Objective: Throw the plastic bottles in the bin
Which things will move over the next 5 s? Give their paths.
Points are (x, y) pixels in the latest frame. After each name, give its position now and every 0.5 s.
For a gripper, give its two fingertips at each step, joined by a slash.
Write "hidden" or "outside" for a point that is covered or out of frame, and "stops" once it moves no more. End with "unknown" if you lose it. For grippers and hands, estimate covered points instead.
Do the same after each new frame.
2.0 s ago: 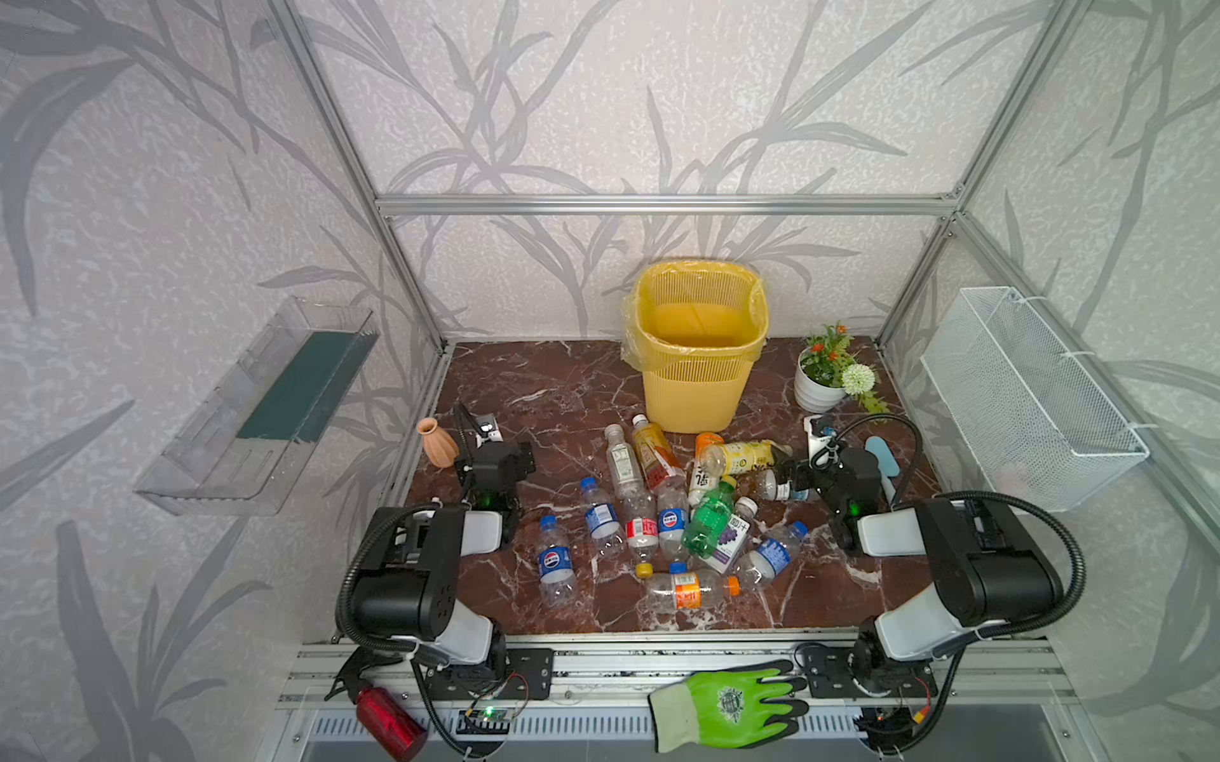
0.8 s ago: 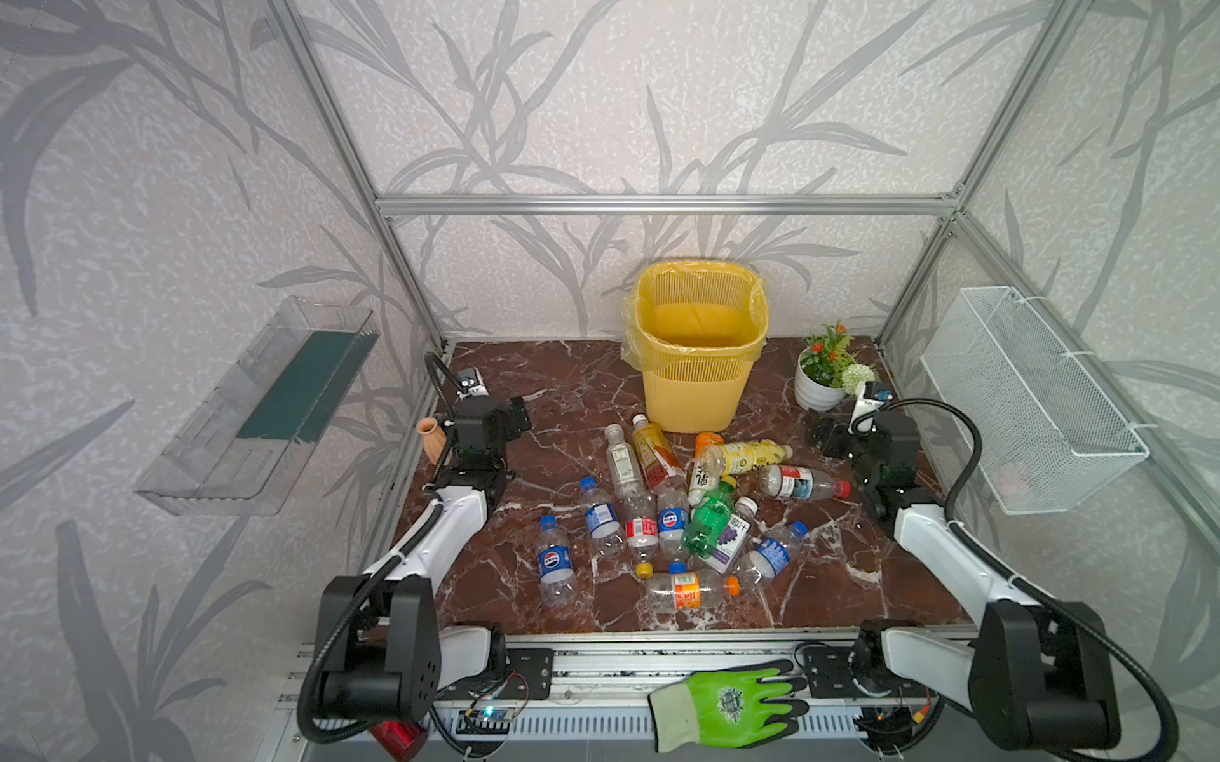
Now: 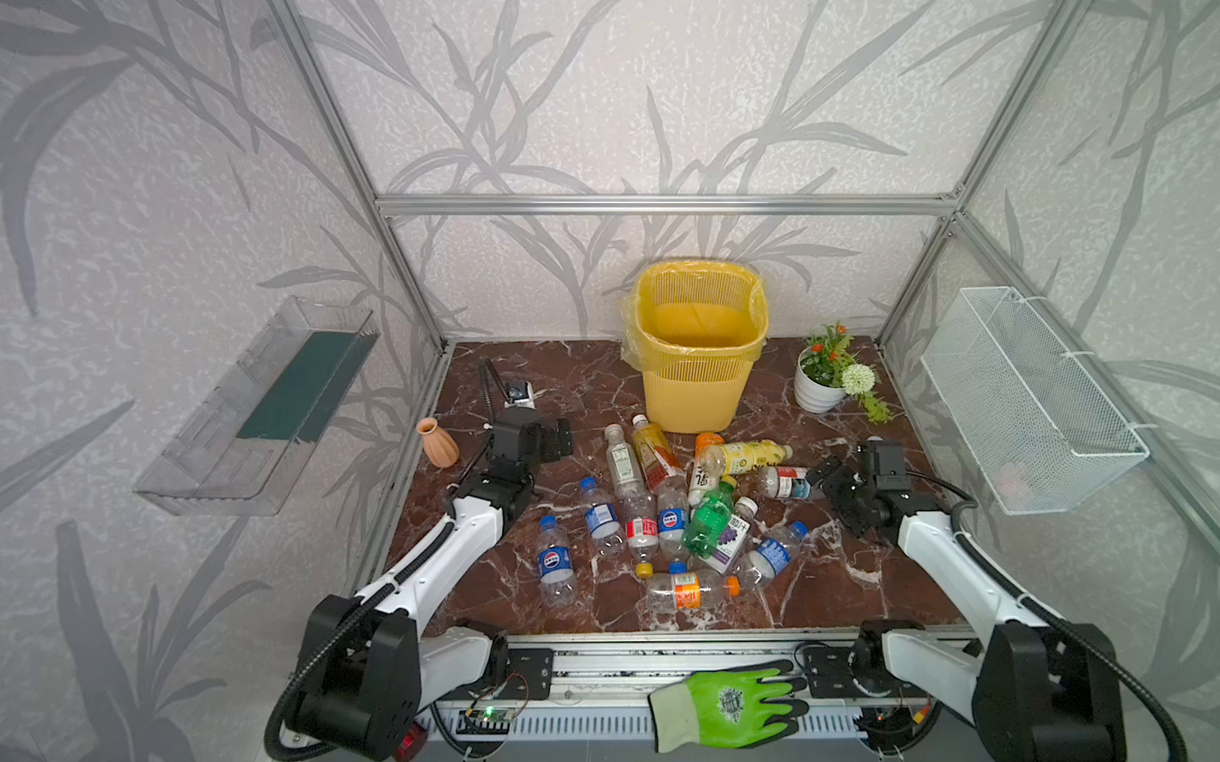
clear bottle with red cap: (803, 484) (805, 486) (812, 491) (817, 486) (839, 431) (797, 299) hidden hidden hidden hidden hidden
robot's left gripper: (515, 425)/(563, 419) (516, 429)/(565, 424) (516, 430)/(565, 425) (515, 434)/(564, 429) (512, 438)/(560, 429) (503, 446)/(552, 433) (497, 457)/(547, 444) (497, 457)/(548, 445) (508, 461)/(558, 452) stops
robot's right gripper: (808, 473)/(837, 510) (797, 470)/(824, 508) (798, 474)/(823, 507) (804, 469)/(820, 490) (824, 421)/(841, 438) (840, 283)/(865, 286) (702, 284)/(742, 285) (773, 297)/(823, 298) (761, 444)/(801, 460) (717, 478)/(753, 496) (701, 494)/(736, 511)

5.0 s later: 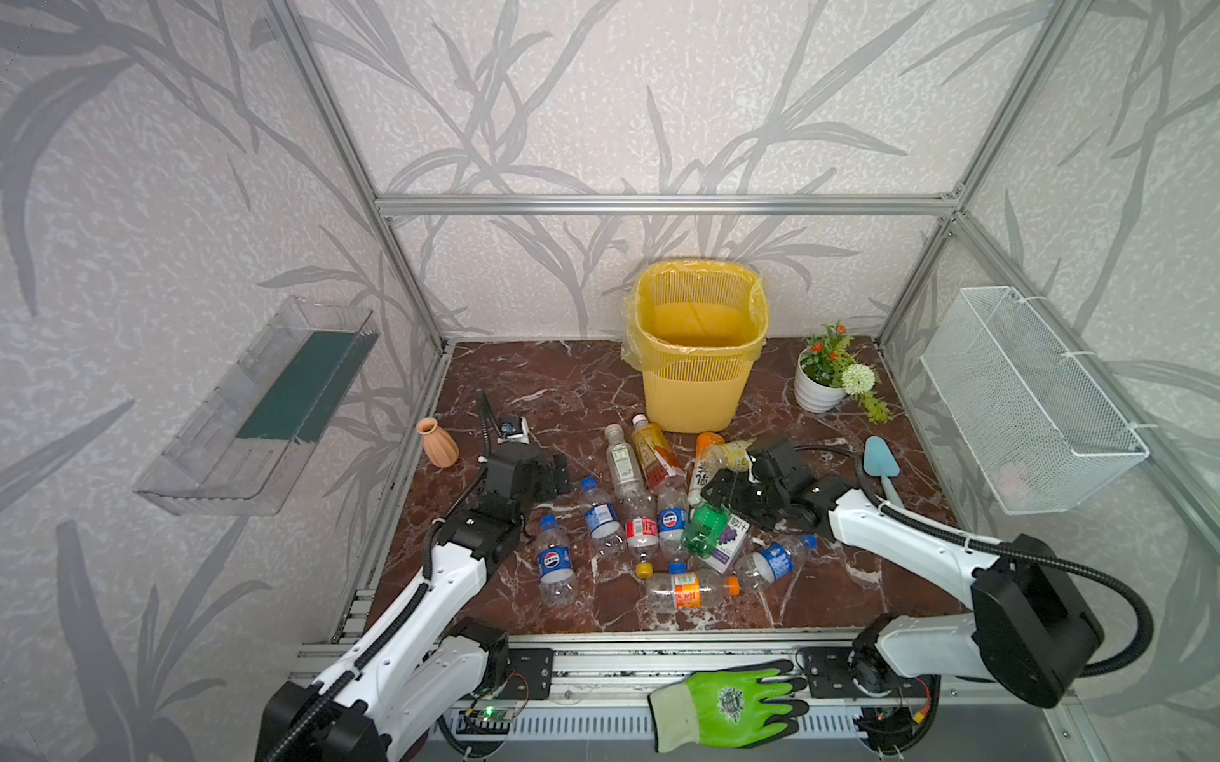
green soda bottle: (709, 520) (709, 520) (710, 520) (716, 504) (773, 428) (810, 292) (696, 326) hidden hidden hidden hidden
robot's left gripper: (512, 465)/(562, 457) (511, 465)/(561, 457) (508, 465)/(558, 457) (505, 466)/(555, 457) (494, 465)/(546, 453) (499, 466)/(550, 455) (500, 468)/(551, 456) (512, 464)/(563, 455) (570, 454)/(615, 453) (596, 458)/(632, 456) (602, 458)/(636, 455)
robot's right gripper: (701, 494)/(736, 511) (698, 496)/(729, 512) (702, 498)/(727, 512) (706, 483)/(728, 498) (771, 420)/(795, 432) (809, 274)/(847, 275) (685, 269)/(737, 259) (746, 298)/(801, 294) (796, 416)/(843, 430) (801, 430)/(845, 449) (802, 431)/(845, 452)

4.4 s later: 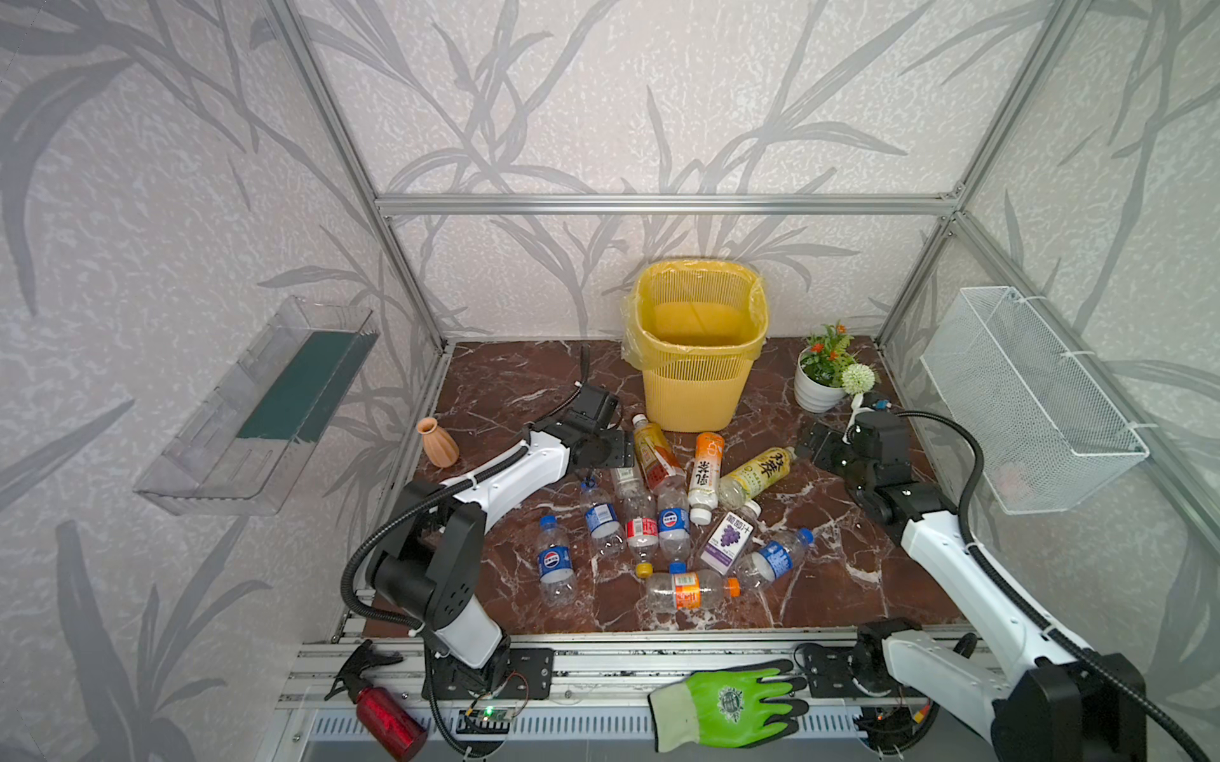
clear bottle with white cap: (623, 463) (621, 463) (618, 463) (616, 463) (608, 439) (570, 328) (600, 242) hidden hidden hidden hidden
robot's left gripper: (594, 453)/(632, 452) (602, 458)/(636, 456) (600, 458)/(632, 457) (603, 460)/(630, 459) (603, 450)/(626, 447) (545, 352)/(574, 348) (629, 244)/(659, 245) (648, 284)/(700, 294) (572, 360)/(628, 367) (540, 392)/(596, 393) (535, 396)/(591, 395)
robot's right gripper: (801, 428)/(845, 446) (801, 431)/(844, 452) (807, 435)/(849, 457) (810, 438)/(851, 462) (811, 443)/(850, 469) (813, 434)/(851, 460) (813, 435)/(848, 462) (814, 438)/(850, 466) (798, 451)/(828, 482) (772, 450)/(795, 485) (757, 456)/(778, 493)

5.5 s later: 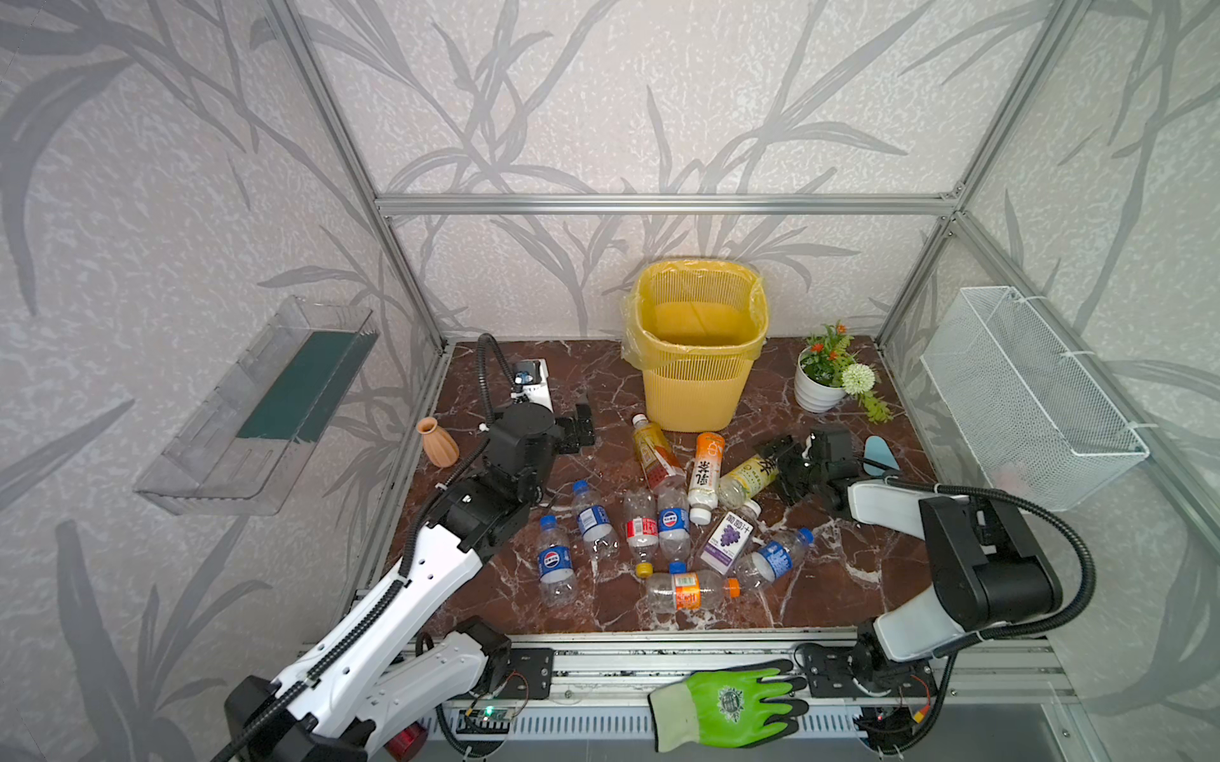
yellow-label bottle: (755, 474) (752, 472) (758, 442) (860, 356) (772, 311) hidden (709, 345) stops
robot's left gripper: (528, 399)/(585, 396) (523, 401)/(580, 396) (519, 404)/(576, 398) (486, 430)/(537, 408) (495, 444)/(544, 421) (497, 449)/(546, 426) (501, 457)/(550, 436) (550, 460)/(594, 442) (612, 460)/(646, 442) (633, 461)/(663, 443) (639, 461)/(666, 443)
robot's right gripper: (754, 446)/(768, 479) (755, 450)/(763, 473) (764, 417)/(769, 438) (860, 325)/(874, 340) (850, 244)/(875, 252) (745, 253)/(793, 255) (779, 337)/(825, 345) (767, 442)/(805, 460) (787, 438)/(823, 461) (792, 438)/(827, 463) (798, 441)/(832, 468)

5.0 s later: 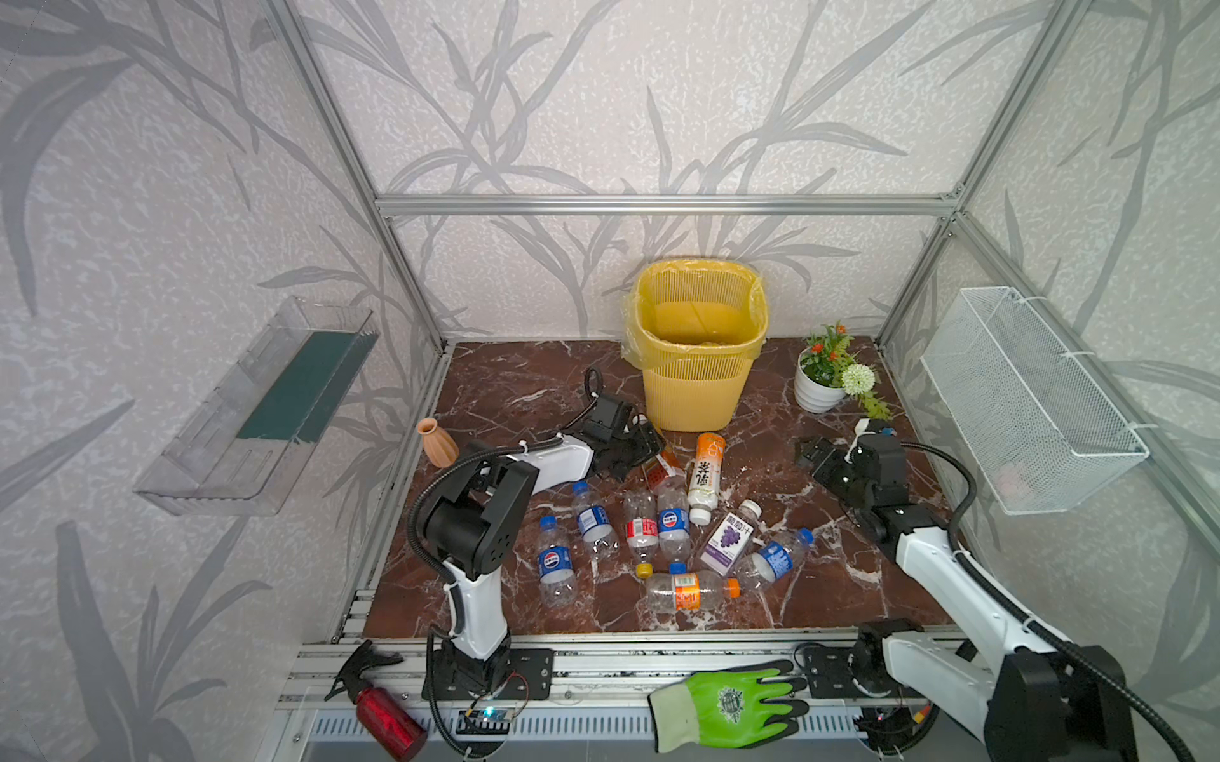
gold and red label tea bottle: (656, 455) (651, 454) (645, 441) (572, 369) (628, 281) (701, 317) (722, 337) stops
orange and white bottle: (705, 476) (705, 476) (705, 476) (705, 476) (705, 476) (705, 476) (705, 476) (705, 476) (705, 476) (709, 478) (737, 451)
robot's left gripper: (639, 461)/(666, 443) (645, 460)/(665, 447) (637, 443)/(657, 430) (560, 390)/(586, 379) (594, 254)/(632, 255) (643, 289)/(693, 295) (568, 353)/(621, 351) (500, 472)/(544, 446) stops
robot's right gripper: (798, 441)/(832, 468) (800, 441)/(834, 468) (801, 439)/(834, 466) (802, 435)/(834, 462) (803, 433)/(835, 460) (808, 431)/(840, 458) (793, 440)/(822, 465) (717, 444)/(750, 457) (695, 465)/(730, 471) (694, 474)/(721, 478) (695, 462)/(716, 467)

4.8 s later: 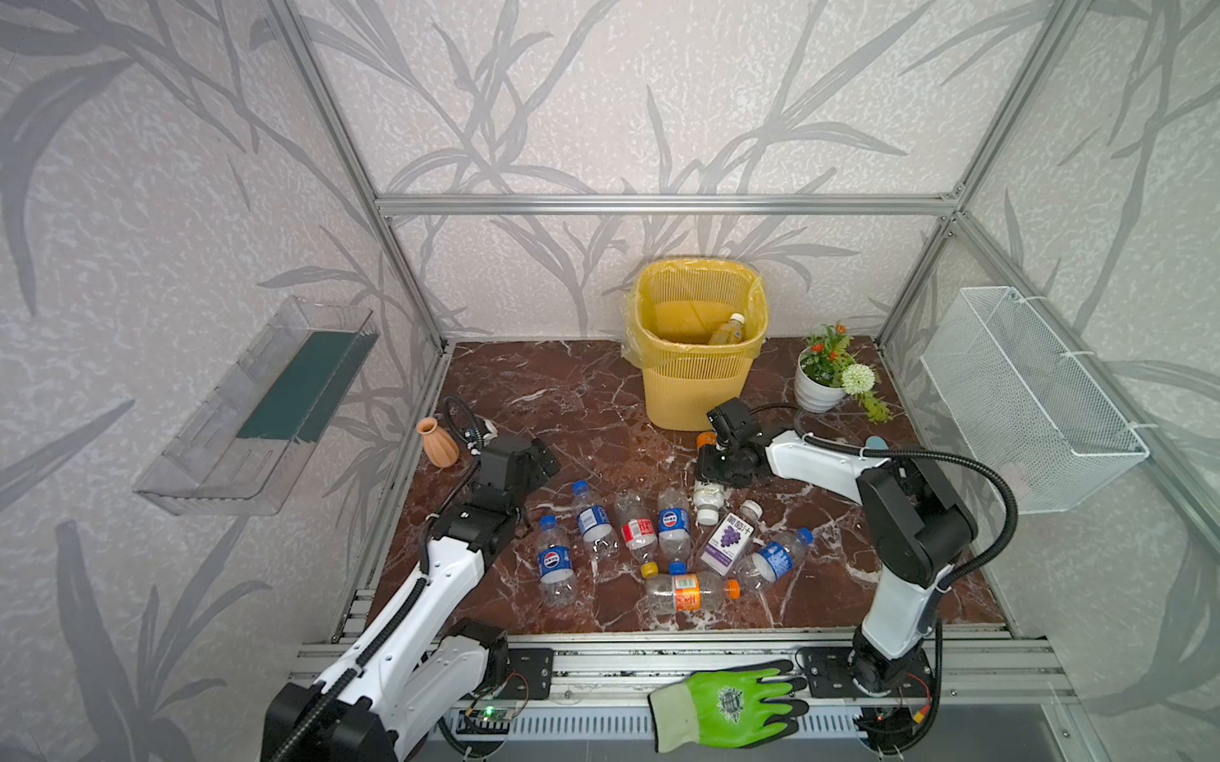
orange and white bottle: (709, 478) (779, 411) (799, 330) (723, 282) (676, 327) stops
robot's left gripper: (500, 472)/(542, 445) (499, 474)/(541, 446) (500, 474)/(541, 445) (506, 472)/(547, 443) (508, 467)/(550, 440) (529, 464)/(573, 448) (634, 452)/(677, 467) (707, 489)/(741, 522) (704, 504)/(735, 538) (706, 513)/(735, 545) (716, 517)/(746, 546)
robot's right gripper: (694, 472)/(716, 477) (719, 420)/(738, 426) (836, 324)/(860, 323) (696, 282)/(744, 277) (764, 286)/(819, 283) (769, 456)/(813, 471) (802, 460)/(841, 486) stops

